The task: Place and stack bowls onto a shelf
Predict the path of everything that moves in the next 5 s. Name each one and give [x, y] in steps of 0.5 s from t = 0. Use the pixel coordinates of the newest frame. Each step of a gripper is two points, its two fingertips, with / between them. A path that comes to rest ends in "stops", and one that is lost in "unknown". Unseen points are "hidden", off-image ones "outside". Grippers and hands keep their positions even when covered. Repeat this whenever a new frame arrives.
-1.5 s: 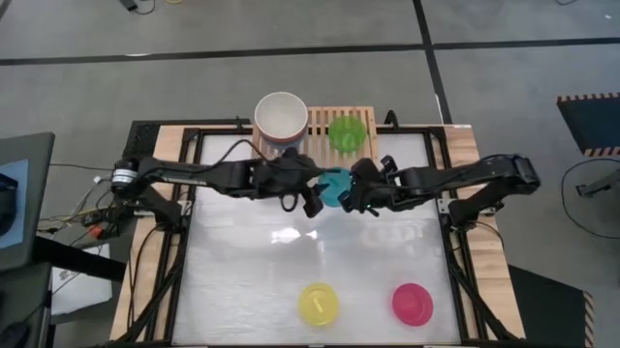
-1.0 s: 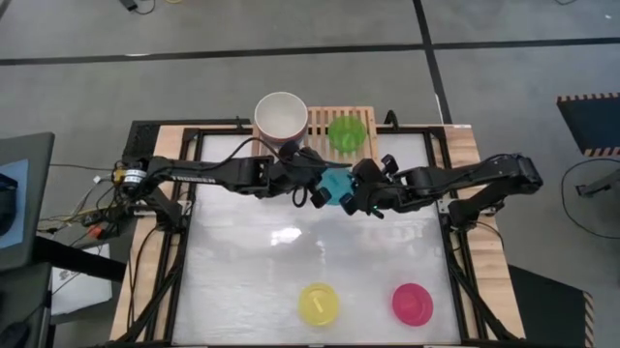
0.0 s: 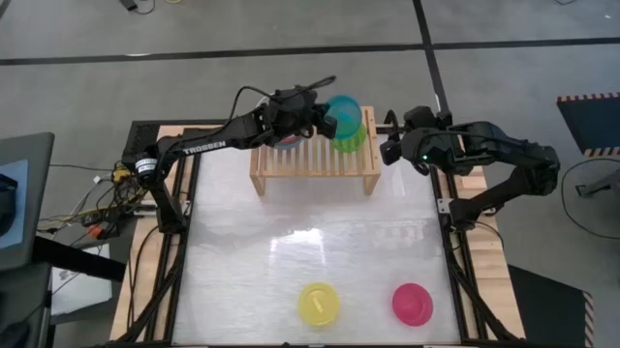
blue translucent bowl: [342, 116] [344, 120] [346, 125] [347, 129] stops
robot's left gripper: [329, 104]/[329, 104] [342, 103]/[342, 103] [343, 112]/[343, 112] [336, 111]/[339, 113] [324, 104]/[331, 111] [326, 108]/[331, 115] [295, 77]/[303, 85] [260, 85]/[267, 93] [265, 101]/[272, 109] [289, 149]/[294, 158] [305, 201]/[309, 209]
robot's right gripper: [389, 128]/[407, 118] [392, 128]/[410, 118] [393, 129]/[411, 120] [394, 128]/[412, 118] [390, 138]/[407, 129] [383, 142]/[400, 134] [333, 118]/[345, 109] [321, 120]/[329, 117] [354, 140]/[362, 134] [384, 209]/[390, 202] [405, 265]/[407, 254]

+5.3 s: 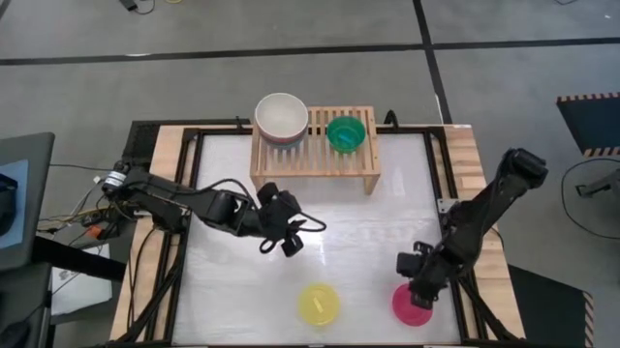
pink translucent bowl: [413, 304] [394, 259] [375, 213] [356, 167] [352, 149] [347, 131] stops
yellow translucent bowl: [318, 304] [318, 304] [318, 304] [318, 304] [318, 304] [318, 304] [318, 304] [318, 304] [318, 304] [314, 295] [335, 252]
robot's left gripper: [303, 211]/[307, 219] [276, 227]/[279, 236] [269, 230]/[273, 238] [269, 227]/[274, 235] [280, 219]/[284, 227] [280, 217]/[285, 223] [298, 238]/[301, 246] [310, 250]/[312, 258] [312, 278]/[313, 287] [314, 277]/[314, 278] [329, 235]/[329, 235]
robot's right gripper: [408, 291]/[409, 278] [409, 292]/[411, 287] [390, 264]/[390, 264] [364, 159]/[364, 159] [359, 114]/[359, 114] [356, 117]/[364, 113] [360, 126]/[369, 120] [380, 152]/[390, 146] [390, 185]/[401, 180] [386, 187]/[396, 182] [376, 197]/[384, 189]

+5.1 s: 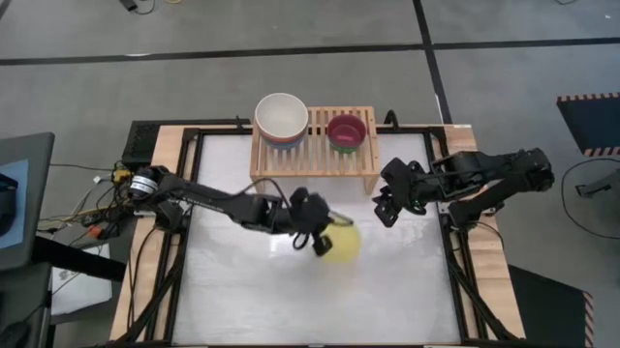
yellow translucent bowl: [340, 242] [348, 212] [347, 204] [354, 196] [358, 162] [351, 126] [347, 130] stops
robot's left gripper: [334, 222]/[334, 222] [341, 189]/[341, 189] [335, 185]/[335, 185] [343, 187]/[344, 188] [323, 167]/[330, 177] [295, 158]/[303, 167] [290, 156]/[299, 165] [274, 174]/[278, 180] [280, 193]/[280, 193] [258, 197]/[258, 197] [241, 201]/[241, 201]
robot's right gripper: [374, 199]/[380, 191] [363, 193]/[370, 184] [361, 197]/[364, 192] [369, 195]/[370, 195] [378, 144]/[378, 144] [368, 120]/[368, 119] [363, 118]/[370, 114] [365, 156]/[365, 147] [377, 180]/[376, 176] [398, 177]/[398, 177] [403, 191]/[403, 191]

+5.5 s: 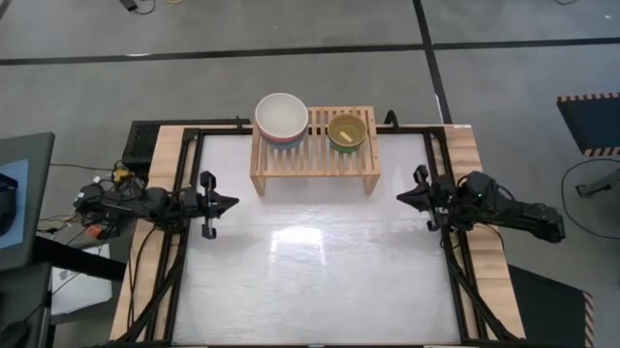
robot's right gripper: [397, 197]/[397, 197] [394, 201]/[393, 200] [392, 205]/[392, 204] [391, 212]/[391, 211] [392, 211]/[392, 211] [388, 214]/[388, 213] stops

